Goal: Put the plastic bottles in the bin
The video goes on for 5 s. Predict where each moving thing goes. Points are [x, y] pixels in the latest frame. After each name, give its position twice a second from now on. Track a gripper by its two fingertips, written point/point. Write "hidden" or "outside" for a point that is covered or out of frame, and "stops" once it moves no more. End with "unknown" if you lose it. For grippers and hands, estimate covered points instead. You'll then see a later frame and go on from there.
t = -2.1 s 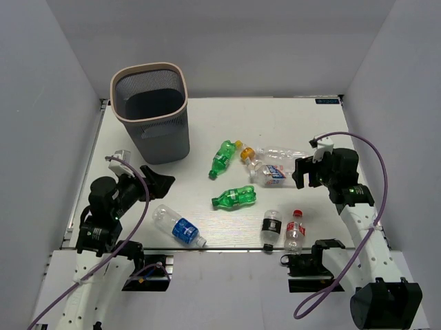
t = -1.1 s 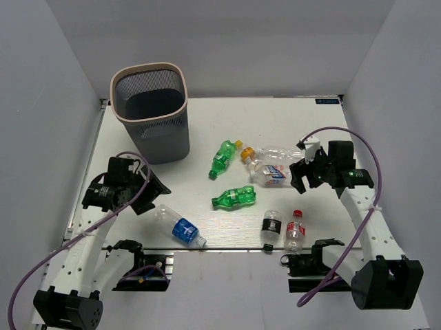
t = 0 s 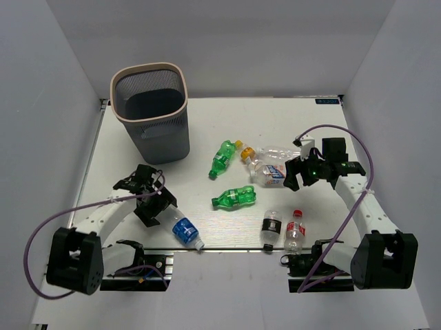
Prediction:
clear bottle with blue label: [181, 227] [193, 209] [212, 110] [179, 86] [156, 114] hidden [148, 126] stops
clear bottle with blue and orange label: [275, 175] [275, 175] [275, 175] [275, 175] [275, 175] [275, 175] [274, 181] [248, 142] [212, 85] [170, 63] [159, 101]
robot's left gripper: [160, 222]/[176, 207] [179, 198]/[191, 191] [205, 83]/[218, 80] [139, 52]/[155, 43] [128, 62]/[156, 53] [206, 134]/[226, 142] [207, 189]/[225, 200] [219, 192]/[234, 207] [216, 198]/[233, 214] [216, 199]/[233, 215] [216, 194]/[232, 211]
robot's right gripper: [284, 183]/[301, 174] [279, 178]/[288, 170] [277, 170]/[277, 170] [277, 170]/[279, 168] [275, 175]/[281, 160] [277, 181]/[279, 162] [276, 184]/[276, 173] [267, 149]/[268, 134] [205, 93]/[207, 75] [160, 68]/[166, 50] [153, 87]/[162, 66]

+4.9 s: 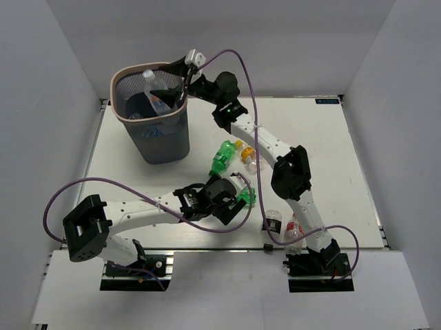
clear bottle with blue and orange label: [158, 95] [164, 127] [164, 128] [164, 128] hidden [164, 128] stops
green bottle: [235, 197] [236, 198] [242, 189] [238, 130] [166, 66] [159, 128] stops
clear unlabelled bottle: hidden [283, 158] [283, 158] [283, 158] [283, 158] [283, 158] [283, 157] [276, 139] [218, 81] [169, 69] [154, 81]
robot's left gripper: [215, 195]/[231, 212] [223, 191]/[237, 210] [232, 191]/[241, 203] [231, 122]/[247, 131] [151, 77]/[175, 73] [161, 75]/[188, 75] [211, 157]/[229, 166] [208, 174]/[226, 185] [204, 187]/[223, 198] [204, 193]/[224, 203] [204, 196]/[223, 206]
robot's right gripper: [151, 89]/[160, 67] [226, 62]/[241, 46] [276, 152]/[276, 152] [285, 161]/[299, 150] [285, 150]/[299, 139] [284, 154]/[293, 139] [280, 166]/[286, 153] [279, 149]/[282, 141] [209, 89]/[211, 75] [159, 74]/[163, 60] [147, 90]/[156, 68]

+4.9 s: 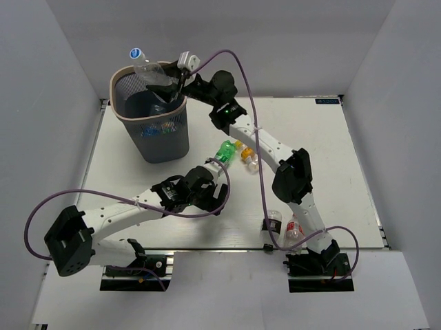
clear unlabelled bottle: [152, 76] [159, 100] [161, 107] [161, 107] [161, 107] [161, 107] [161, 107] [161, 107] [161, 107] [162, 107] [165, 105]
green bottle: [223, 159] [223, 159] [223, 159] [223, 159] [223, 159] [224, 159] [224, 150] [219, 105] [171, 102] [164, 118] [164, 122]
robot's left gripper: [204, 195]/[223, 206] [205, 196]/[225, 206] [206, 184]/[227, 195] [211, 165]/[232, 176] [206, 159]/[225, 167] [215, 156]/[232, 164] [217, 157]/[230, 163] [213, 90]/[232, 95] [152, 73]/[171, 69] [146, 79]/[173, 77] [175, 136]/[196, 142]
robot's right gripper: [147, 84]/[153, 68] [154, 88]/[165, 66] [248, 63]/[248, 63] [267, 146]/[277, 137] [278, 150]/[287, 144] [280, 154]/[290, 148] [279, 155]/[289, 149] [275, 164]/[282, 159] [269, 162]/[277, 155] [252, 159]/[264, 148] [246, 163]/[258, 153]

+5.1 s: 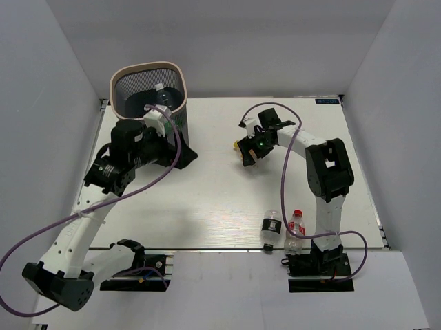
small bottle with yellow cap and orange label: [249, 157] [244, 138] [201, 61] [165, 77] [170, 105] [176, 100] stops
clear bottle with black label: [271, 230] [271, 230] [271, 230] [271, 230] [271, 230] [271, 230] [264, 222] [250, 206] [218, 121] hidden [160, 112]
robot's left gripper: [177, 148]/[197, 154] [185, 184]/[202, 189] [192, 196]/[208, 200] [195, 199]/[211, 204] [217, 201]/[233, 207] [258, 204]/[278, 212] [257, 222]/[279, 231] [241, 204]/[258, 209] [205, 111]/[226, 108] [150, 83]/[168, 74] [147, 86]/[172, 77]
robot's right gripper: [244, 164]/[257, 155] [243, 150]/[250, 142] [191, 70]/[198, 52] [155, 86]/[163, 71] [173, 74]/[187, 57] [295, 134]/[307, 130] [302, 158]/[315, 154] [302, 178]/[307, 174] [296, 206]/[297, 190] [293, 214]/[291, 197] [296, 223]/[291, 204]

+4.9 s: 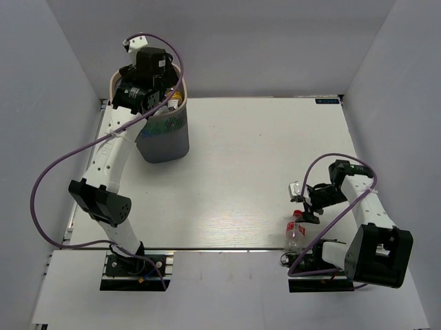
clear bottle with red cap and label: [295, 233] [295, 233] [293, 234] [289, 233] [289, 233] [289, 233] [289, 233] [287, 232] [271, 210] [252, 179] hidden
robot's left gripper: [144, 87]/[168, 76] [179, 138]/[201, 140] [190, 176]/[209, 179] [203, 181]/[221, 185] [227, 195]/[244, 201] [267, 204]/[285, 214] [275, 225]/[295, 235] [279, 233]/[301, 244] [260, 227]/[275, 234] [227, 154]/[245, 156] [162, 88]/[180, 82]
robot's right gripper: [295, 221]/[291, 202] [305, 222]/[299, 205] [303, 240]/[296, 221] [299, 218]/[293, 198] [294, 181]/[297, 168] [300, 165]/[301, 164] [306, 159]/[315, 158] [310, 158]/[318, 157] [312, 156]/[319, 155] [311, 161]/[312, 161] [309, 170]/[310, 169]

